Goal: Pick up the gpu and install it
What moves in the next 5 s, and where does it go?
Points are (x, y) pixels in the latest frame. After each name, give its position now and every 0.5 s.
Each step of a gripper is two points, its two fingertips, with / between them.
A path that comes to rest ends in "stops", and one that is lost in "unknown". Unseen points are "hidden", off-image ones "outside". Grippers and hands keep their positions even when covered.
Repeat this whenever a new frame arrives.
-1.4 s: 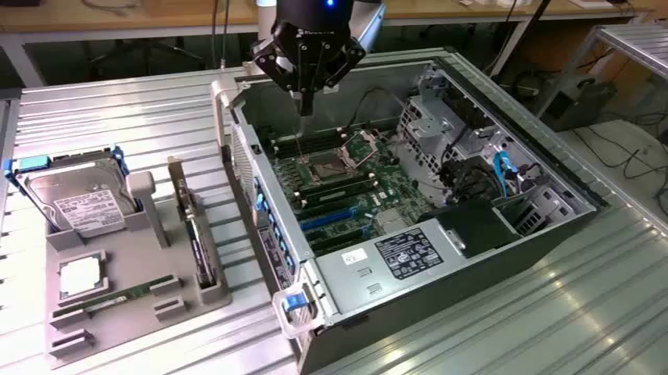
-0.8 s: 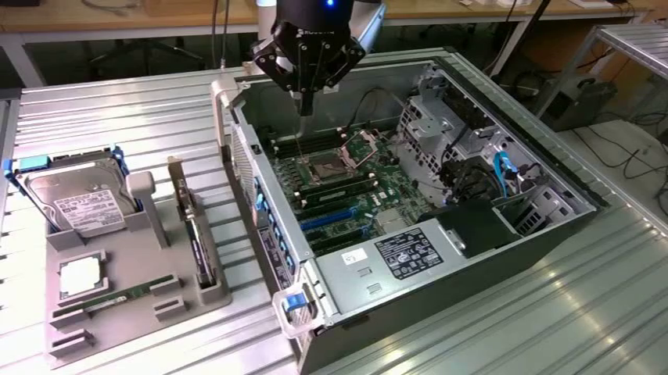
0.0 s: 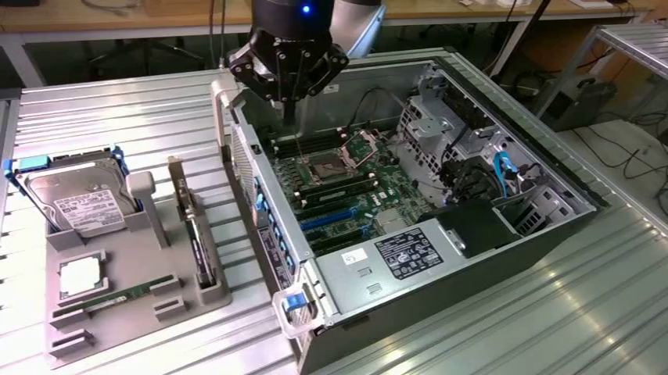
black two-finger gripper: (286, 124)/(292, 124) (262, 133)/(269, 133) (238, 142)/(245, 141) (214, 151)/(221, 150) (190, 160)/(198, 159) (181, 164)/(189, 163) (175, 168)/(183, 166) (170, 171)/(177, 170) (166, 175)/(183, 172) (162, 180)/(189, 175) (159, 185)/(193, 178)

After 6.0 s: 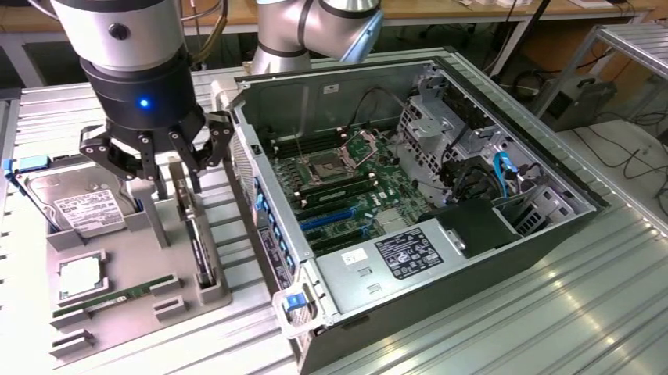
black two-finger gripper: (164, 199)/(196, 192) (165, 202)/(197, 195) (165, 203)/(197, 197) (167, 208)/(199, 202) (168, 210)/(199, 204) (168, 210)/(199, 204) (168, 211)/(199, 205) (168, 213)/(200, 206) (170, 218)/(201, 211) (172, 222)/(202, 216) (173, 227)/(203, 220)

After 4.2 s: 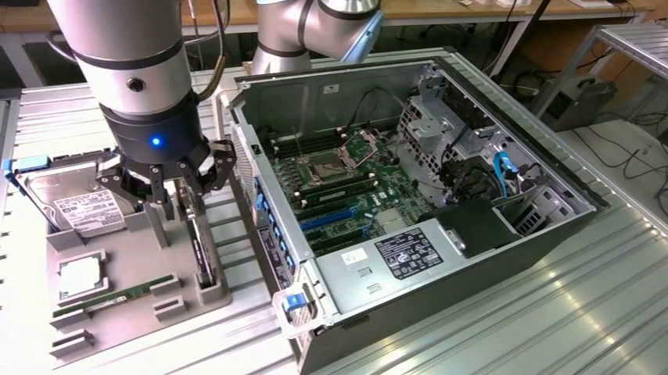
black two-finger gripper: (171, 220)/(201, 214) (172, 224)/(202, 218) (174, 229)/(203, 222) (175, 233)/(204, 226) (176, 238)/(205, 230) (177, 239)/(206, 232) (177, 241)/(206, 233) stops

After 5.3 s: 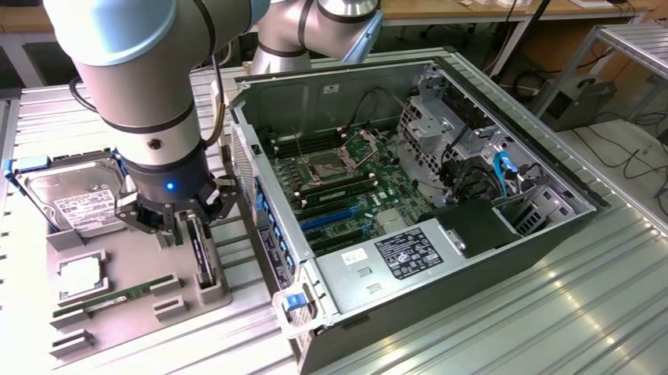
black graphics card: (196, 235) (196, 235) (196, 236) (195, 236) (195, 236) (195, 236) (195, 236) (194, 235) (193, 232) (192, 229) (190, 223)
black two-finger gripper: (179, 245)/(208, 236) (179, 245)/(208, 236) (182, 244)/(205, 238) (186, 244)/(201, 240) (186, 244)/(201, 240) (186, 244)/(201, 240) (186, 244)/(201, 240) (185, 242)/(201, 238) (184, 239)/(200, 234) (184, 236)/(199, 231) (181, 230)/(198, 225)

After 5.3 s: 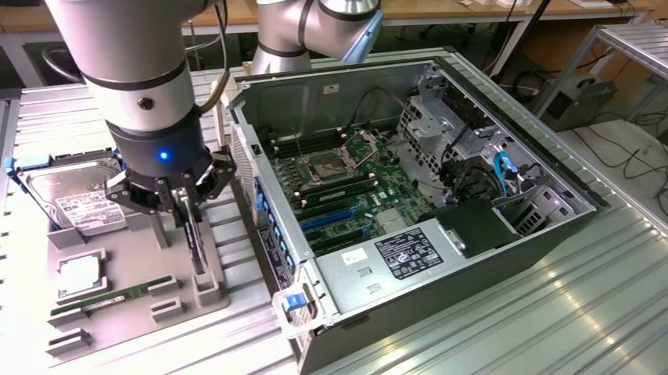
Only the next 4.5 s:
black graphics card: (189, 220) (186, 208) (182, 195) (193, 175) (212, 153) (239, 131) (265, 125) (291, 122) (316, 119) (337, 117)
black two-finger gripper: (179, 226)/(197, 221) (176, 214)/(195, 208) (172, 200)/(192, 195) (181, 177)/(202, 172) (199, 153)/(220, 147) (225, 128)/(245, 123) (253, 120)/(272, 115) (280, 117)/(298, 111) (308, 114)/(324, 107) (330, 111)/(345, 104)

